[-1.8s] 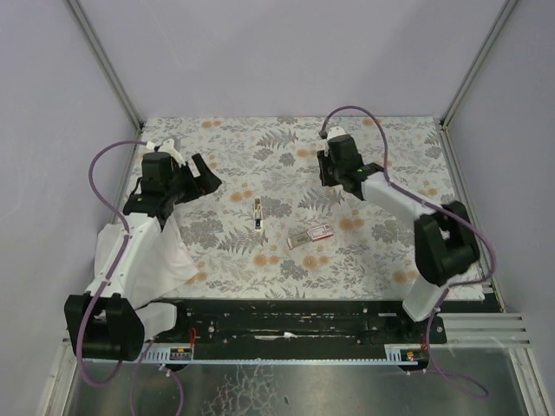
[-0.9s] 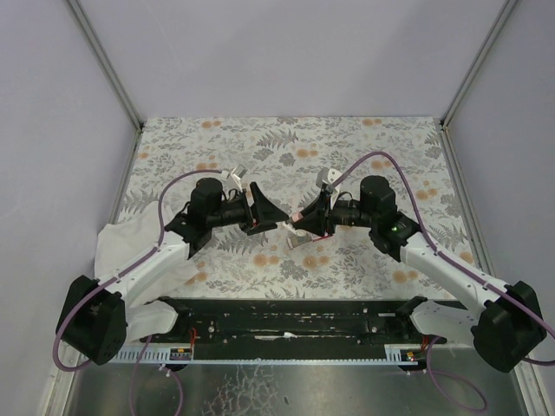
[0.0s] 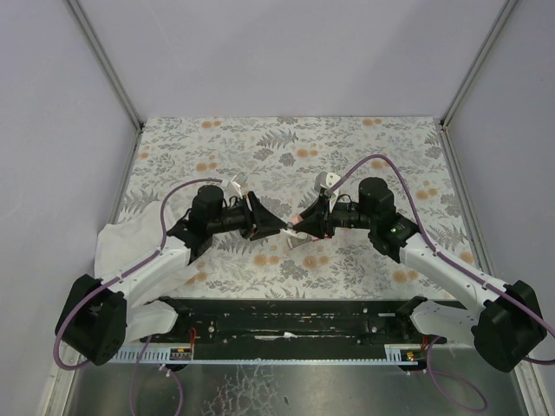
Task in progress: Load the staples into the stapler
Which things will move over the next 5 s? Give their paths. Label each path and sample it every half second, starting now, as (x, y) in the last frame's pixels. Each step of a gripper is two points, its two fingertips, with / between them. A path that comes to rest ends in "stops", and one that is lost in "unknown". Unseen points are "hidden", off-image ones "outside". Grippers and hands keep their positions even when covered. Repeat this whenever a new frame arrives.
pink and white stapler: (297, 225) (299, 220) (296, 219) (290, 225) (289, 227) (283, 228) (265, 227) (242, 225) (241, 223) (245, 216) (246, 216)
robot's left gripper: (282, 230)/(287, 225) (280, 247)/(285, 242) (259, 224)/(271, 228) (284, 223)/(291, 237) (298, 231)/(302, 241) (299, 231)/(301, 235) (275, 226)/(280, 227) (242, 226)/(248, 225) (239, 226)/(246, 225) (242, 217)/(249, 217) (241, 216)/(251, 216)
robot's right gripper: (293, 226)/(295, 219) (291, 217)/(292, 209) (287, 216)/(289, 209) (282, 216)/(282, 212) (282, 217)/(281, 213) (282, 217)/(281, 213) (294, 216)/(306, 196) (306, 217)/(327, 205) (308, 220)/(330, 208) stops

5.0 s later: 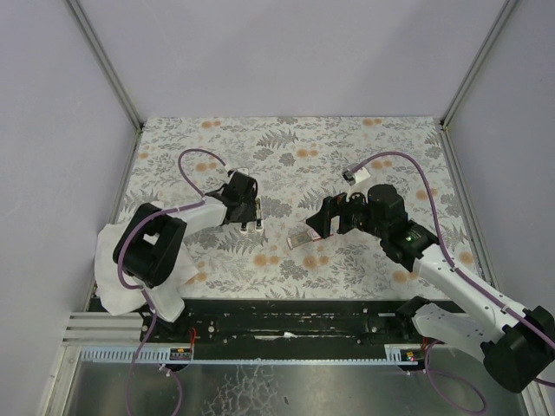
robot's left gripper: (241, 216)/(251, 215) (234, 217)/(251, 216) (223, 188)/(251, 186) (265, 189)/(285, 196) (298, 235)/(306, 240) (300, 236)/(304, 239) (298, 237)/(302, 239) (297, 239)/(301, 241) (299, 238)/(304, 242) (302, 238)/(305, 240) (304, 238)/(310, 243)
robot's right gripper: (308, 220)/(330, 209) (308, 219)/(331, 208) (307, 230)/(325, 223) (311, 238)/(324, 236) (324, 231)/(338, 230) stops

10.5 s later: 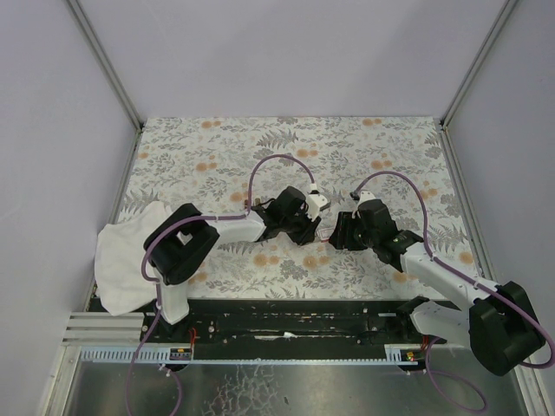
robot's left gripper: (310, 234)/(313, 238) (309, 235)/(313, 240) (312, 239)/(313, 240) (311, 238)/(312, 239) (312, 240)/(315, 243) (313, 240)/(317, 244) (313, 240)/(316, 243) (313, 241)/(315, 244) (313, 242)/(315, 244) (308, 247)/(309, 248) (309, 242)/(311, 244)

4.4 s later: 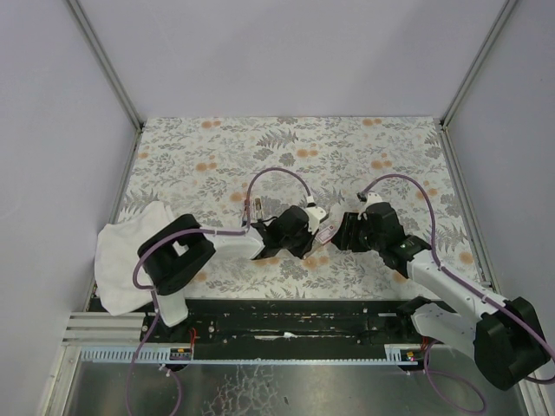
robot's left gripper: (309, 246)/(310, 247) (309, 242)/(311, 243) (311, 242)/(315, 245) (312, 242)/(316, 245) (312, 243)/(316, 246) (311, 245)/(315, 248) (312, 247)/(316, 250) (311, 250)/(313, 252) (310, 244)/(312, 245) (300, 229)/(301, 230) (307, 225)/(308, 225)
robot's right gripper: (332, 239)/(345, 239) (324, 240)/(335, 242) (323, 241)/(335, 243) (323, 241)/(335, 243) (323, 241)/(335, 243) (323, 241)/(335, 243) (324, 242)/(335, 244) (324, 240)/(336, 243) (319, 234)/(331, 236) (310, 216)/(315, 214) (311, 213)/(310, 211)

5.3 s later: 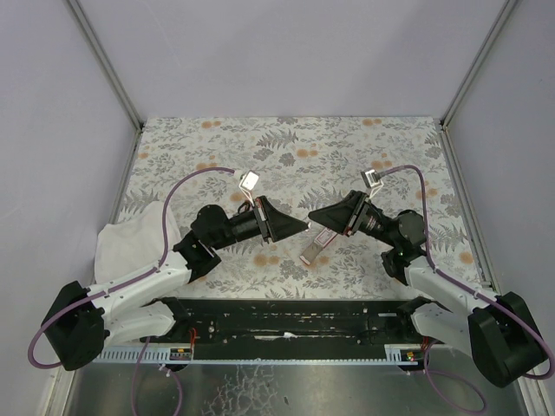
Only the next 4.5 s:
robot's left gripper: (307, 223)/(308, 223) (307, 221)/(307, 221) (306, 219)/(307, 219) (306, 219)/(307, 219) (284, 211)/(294, 211) (238, 219)/(257, 211) (240, 222)/(260, 216) (250, 219)/(269, 215) (270, 222)/(289, 221) (255, 209)/(274, 206)
robot's right gripper: (311, 214)/(309, 212) (310, 216)/(308, 215) (308, 217)/(307, 217) (308, 217)/(308, 216) (307, 218)/(308, 217) (313, 225)/(315, 225) (312, 228)/(314, 228) (311, 230)/(313, 229) (308, 235)/(311, 234) (299, 218)/(301, 216)

